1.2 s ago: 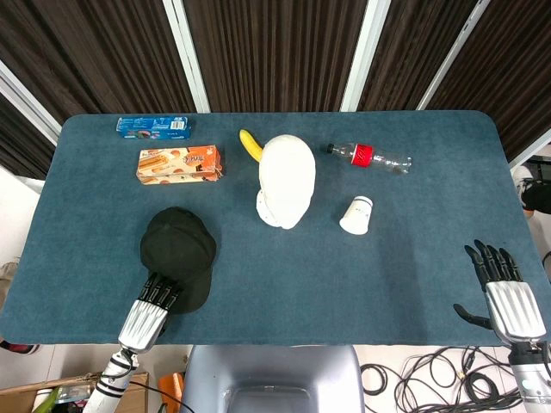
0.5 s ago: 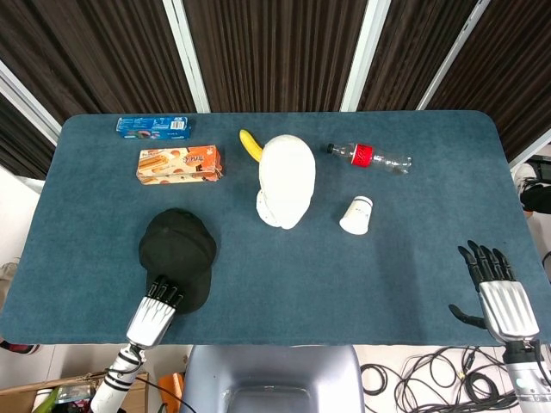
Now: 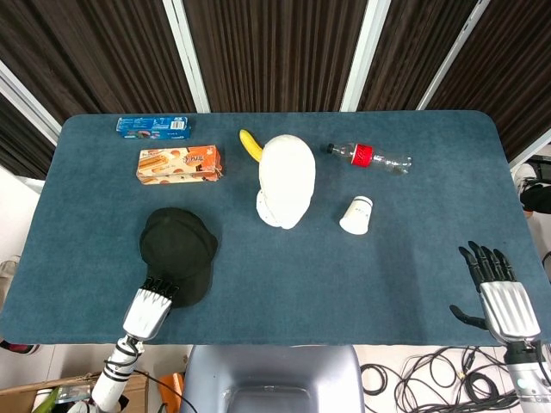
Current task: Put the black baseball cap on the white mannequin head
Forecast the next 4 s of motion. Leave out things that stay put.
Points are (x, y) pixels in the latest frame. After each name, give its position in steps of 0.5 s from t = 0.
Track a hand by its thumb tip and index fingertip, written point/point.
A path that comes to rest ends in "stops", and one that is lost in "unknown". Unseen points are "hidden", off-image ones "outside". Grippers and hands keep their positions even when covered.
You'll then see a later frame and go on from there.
black baseball cap: (178, 256) (169, 241) (167, 207) (199, 165) (249, 138) (286, 147) (286, 162) (286, 170) (284, 186)
left robot hand: (172, 292)/(177, 286) (160, 278)/(163, 274) (155, 249)/(157, 244) (185, 211)/(189, 205) (235, 183)/(240, 177) (278, 190)/(285, 184) (279, 202)/(285, 198) (276, 209)/(285, 199) (280, 218)/(300, 191)
right robot hand: (450, 306)/(460, 248) (450, 307)/(459, 248) (452, 306)/(462, 247) (457, 303)/(469, 244) (461, 300)/(475, 241) (462, 300)/(476, 241) stops

